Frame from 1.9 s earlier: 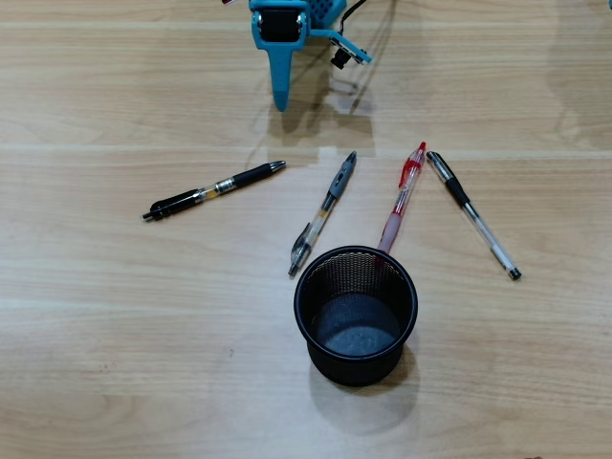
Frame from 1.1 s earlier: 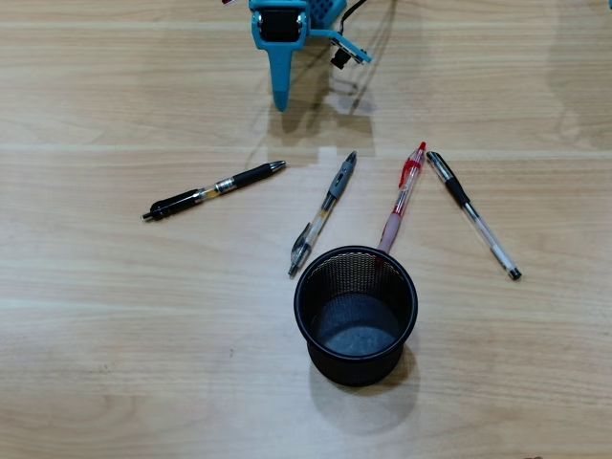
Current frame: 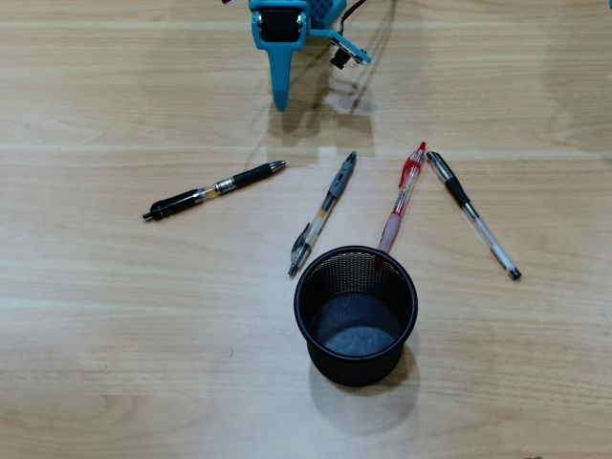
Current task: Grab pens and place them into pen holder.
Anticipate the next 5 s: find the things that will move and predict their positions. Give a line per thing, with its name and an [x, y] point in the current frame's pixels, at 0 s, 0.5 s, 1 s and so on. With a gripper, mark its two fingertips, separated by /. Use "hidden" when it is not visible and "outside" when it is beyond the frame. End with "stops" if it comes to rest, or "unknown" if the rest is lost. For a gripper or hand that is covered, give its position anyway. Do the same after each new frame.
blue robot gripper: [281, 109]/[282, 106] [274, 82]/[275, 81] [262, 72]/[264, 71] [249, 85]/[254, 85] [226, 115]/[233, 115] [200, 132]/[208, 131] [217, 145]/[224, 147] [212, 163]/[217, 167] [205, 167]/[213, 175] [196, 149]/[217, 174] [206, 169]/[226, 194]

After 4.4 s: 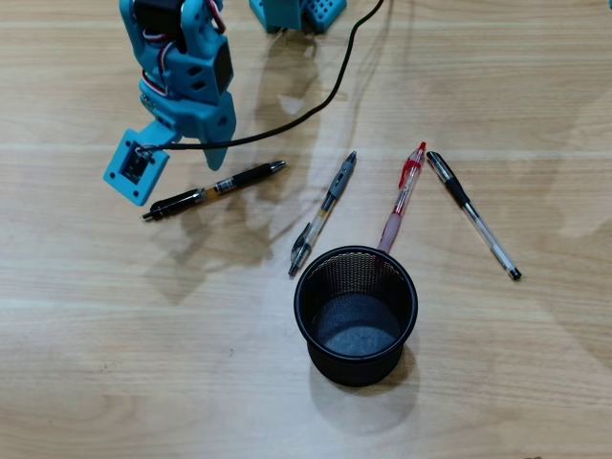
black retractable pen: [214, 191] [214, 191] [214, 192] [208, 196] [194, 199] [191, 146] [299, 152] [346, 207] [360, 255] [357, 281] [349, 304]
blue robot gripper: [194, 144]/[215, 169] [206, 167]/[227, 193] [209, 177]/[225, 199] [207, 186]/[218, 202] [196, 194]/[203, 204] [192, 144]/[207, 151] [293, 161]/[316, 160] [336, 215]/[361, 211] [350, 261]/[376, 258] [348, 289]/[373, 286] [340, 308]/[367, 303]

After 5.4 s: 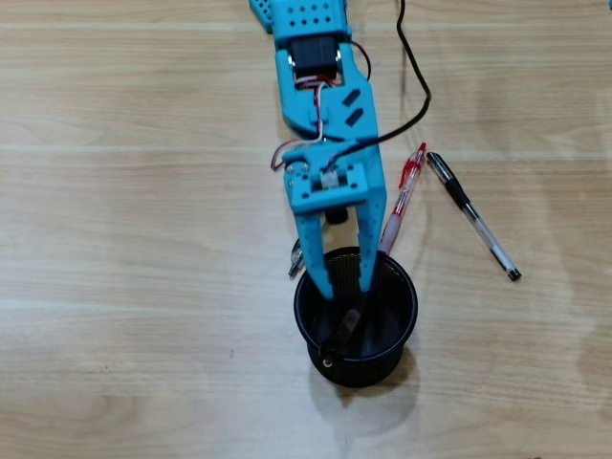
gray grip pen: [322, 214] [322, 214] [322, 214] [322, 214] [322, 214] [322, 214] [324, 214] [325, 213] [310, 202] [291, 160] [311, 137]
blue robot gripper: [329, 297]/[364, 290] [311, 217]/[321, 218] [319, 188]/[329, 190] [326, 171]/[336, 174] [328, 195]/[341, 198] [316, 195]/[342, 201] [320, 200]/[342, 206] [323, 204]/[339, 210] [308, 194]/[321, 198] [291, 151]/[306, 155] [308, 140]/[327, 140]

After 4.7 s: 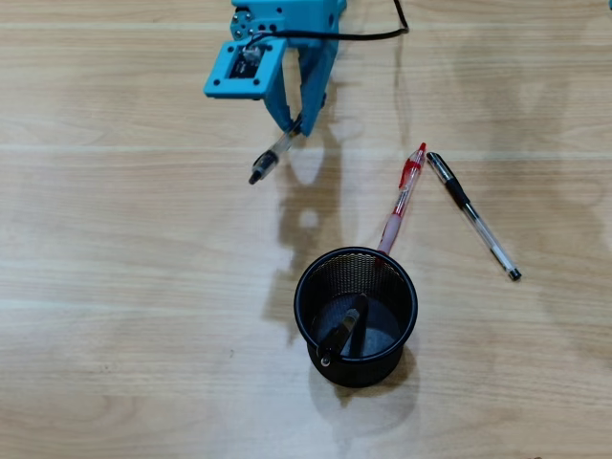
gray grip pen: [289, 138] [326, 136] [362, 135] [374, 224] [374, 299] [363, 330] stops
blue robot gripper: [290, 131]/[306, 134] [321, 145]/[341, 144] [352, 160]/[376, 154] [362, 240]/[386, 235] [356, 295]/[387, 288] [341, 287]/[376, 280] [351, 238]/[363, 238] [388, 200]/[399, 200] [425, 162]/[435, 161] [438, 143]/[448, 142] [422, 179]/[433, 180]

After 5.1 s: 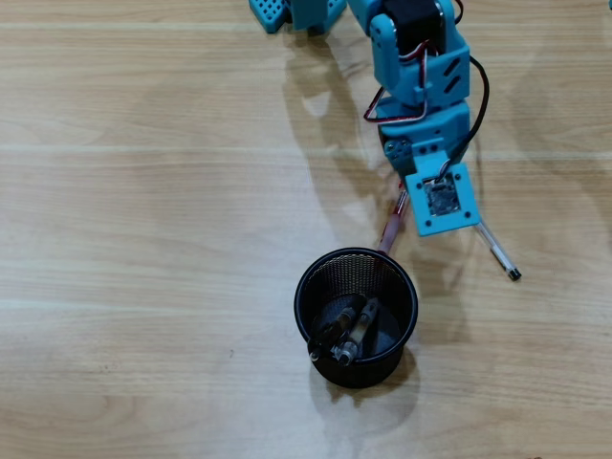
red pen: [401, 206] [401, 206] [401, 206] [402, 206] [406, 207] [410, 208] [405, 195] [386, 162] [368, 129] [384, 158] [389, 194]
blue robot gripper: [420, 187]/[430, 188] [375, 199]/[386, 200] [366, 197]/[406, 199] [367, 197]/[418, 200] [382, 199]/[419, 202] [397, 201]/[420, 203] [398, 192]/[414, 194] [378, 166]/[396, 166] [358, 140]/[378, 139] [374, 173]/[396, 168] [380, 211]/[404, 204]

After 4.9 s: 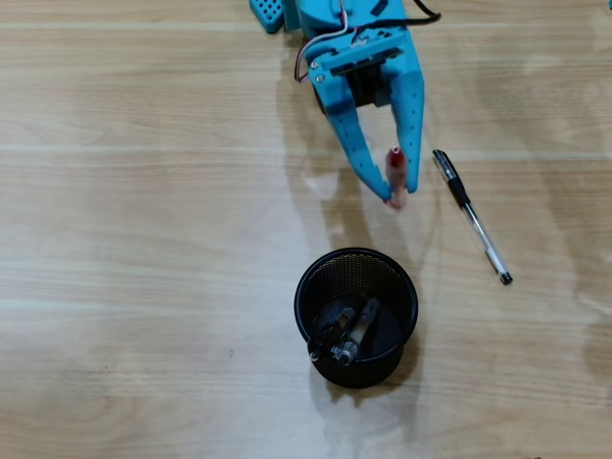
red pen: [397, 182] [360, 243] [353, 292] [350, 323] stops
blue robot gripper: [387, 199]/[411, 191] [350, 257]/[375, 252] [342, 300]/[365, 296] [320, 290]/[376, 281] [394, 209]/[428, 203] [467, 128]/[481, 125] [524, 87]/[530, 84] [517, 123]/[525, 120] [501, 145]/[510, 142] [465, 166]/[478, 161] [449, 191]/[479, 176]

